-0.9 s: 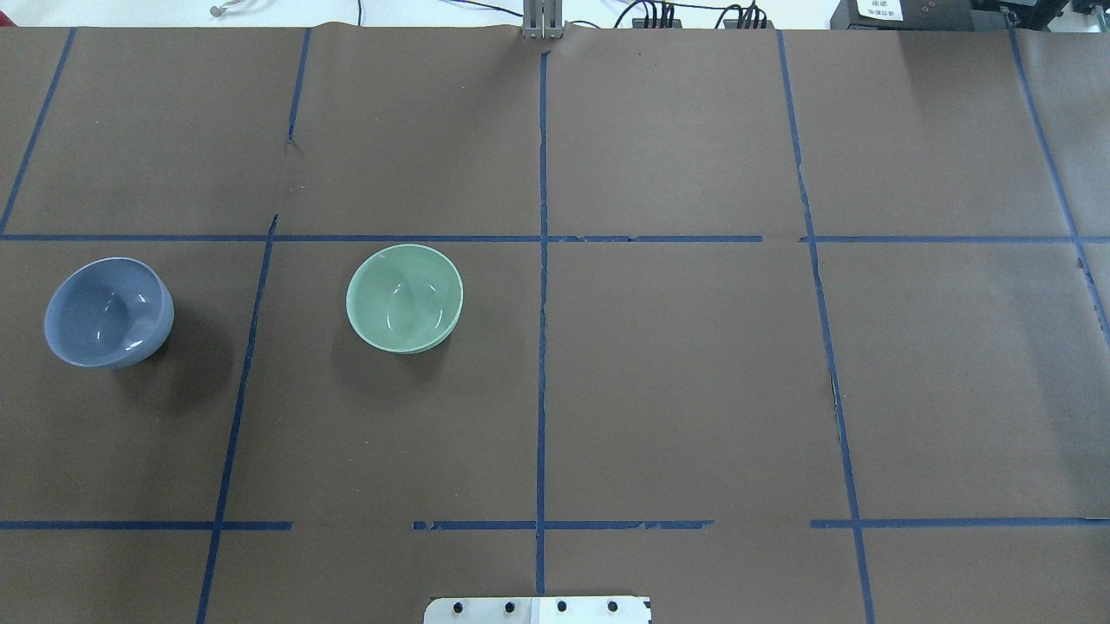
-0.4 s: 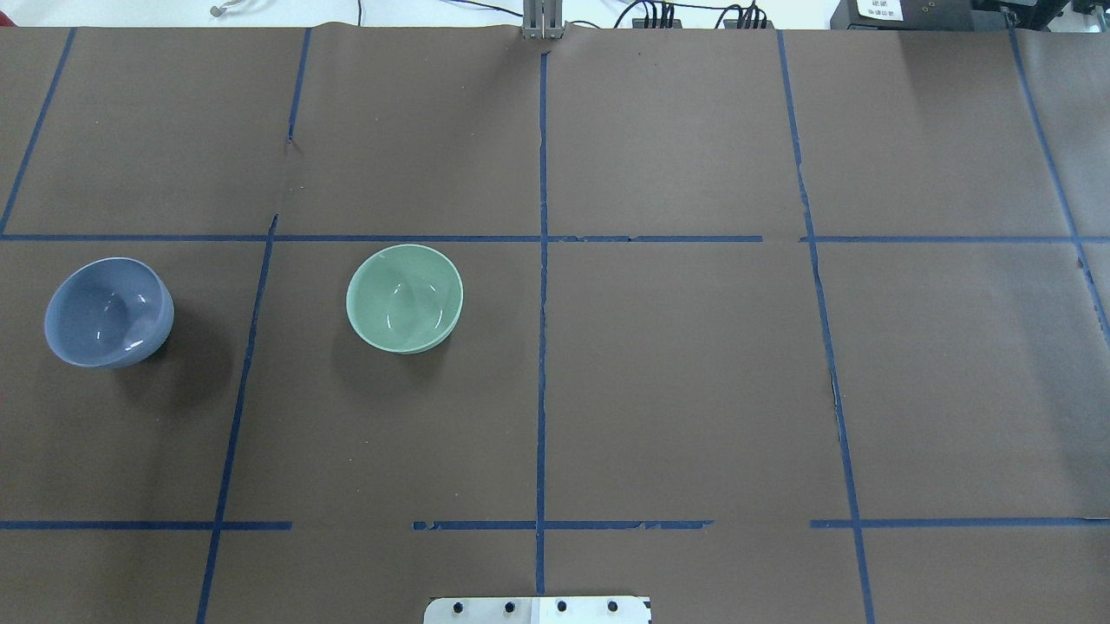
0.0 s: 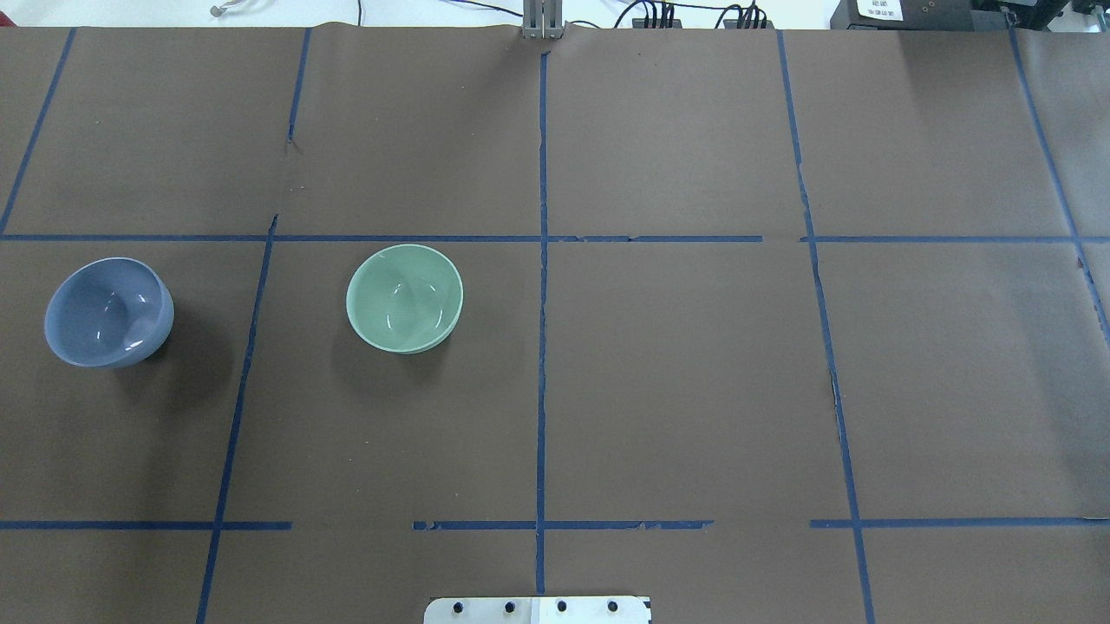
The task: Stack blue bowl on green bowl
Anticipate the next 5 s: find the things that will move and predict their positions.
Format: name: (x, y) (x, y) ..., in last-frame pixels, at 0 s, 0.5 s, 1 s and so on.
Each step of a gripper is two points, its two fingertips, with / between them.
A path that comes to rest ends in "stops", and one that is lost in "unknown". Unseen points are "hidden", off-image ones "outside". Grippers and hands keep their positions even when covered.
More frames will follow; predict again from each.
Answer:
blue bowl: (109, 312) (109, 312) (109, 312) (109, 312) (110, 312) (111, 313) (113, 314) (87, 273) (67, 203) (152, 175) (357, 251)
black robot gripper: outside outside (21, 265)/(0, 274) (57, 286)/(7, 294) (77, 304)/(22, 311) (76, 314)/(42, 320) (75, 324)/(62, 328) (40, 282)/(28, 286) (16, 251)/(3, 257) (96, 192)/(84, 197) (305, 272)/(295, 276)

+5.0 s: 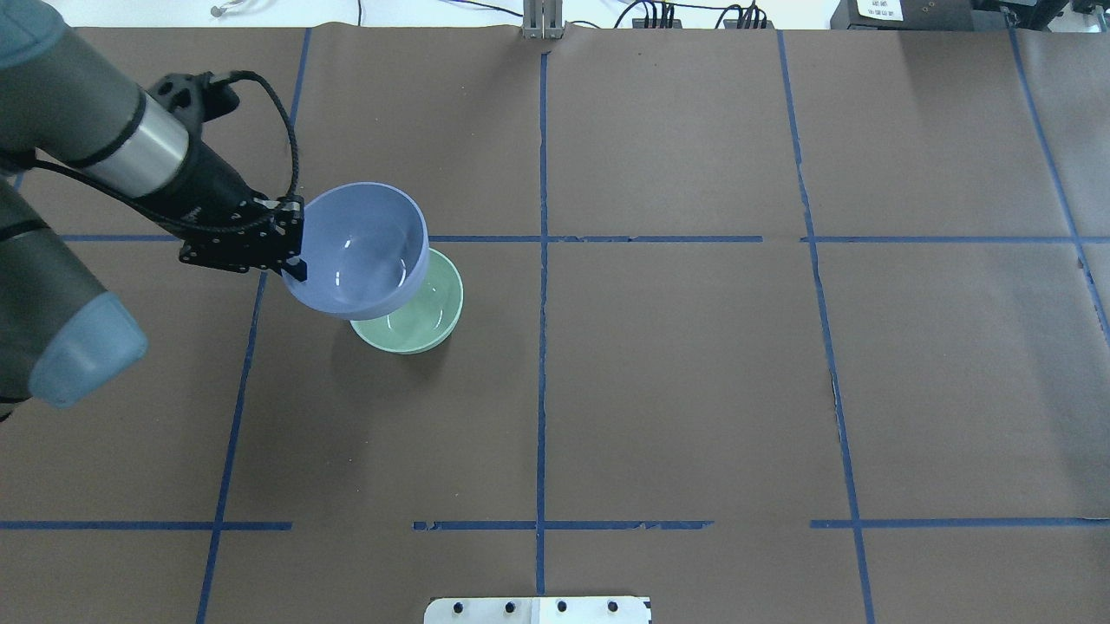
blue bowl: (357, 251) (373, 267) (388, 282) (396, 292) stops
black robot gripper: (305, 272)/(295, 276) (323, 286)/(313, 289) (342, 299)/(331, 303) (353, 303)/(337, 308) (354, 276)/(299, 290) (287, 223)/(221, 232) (154, 194)/(83, 194) outside outside outside outside

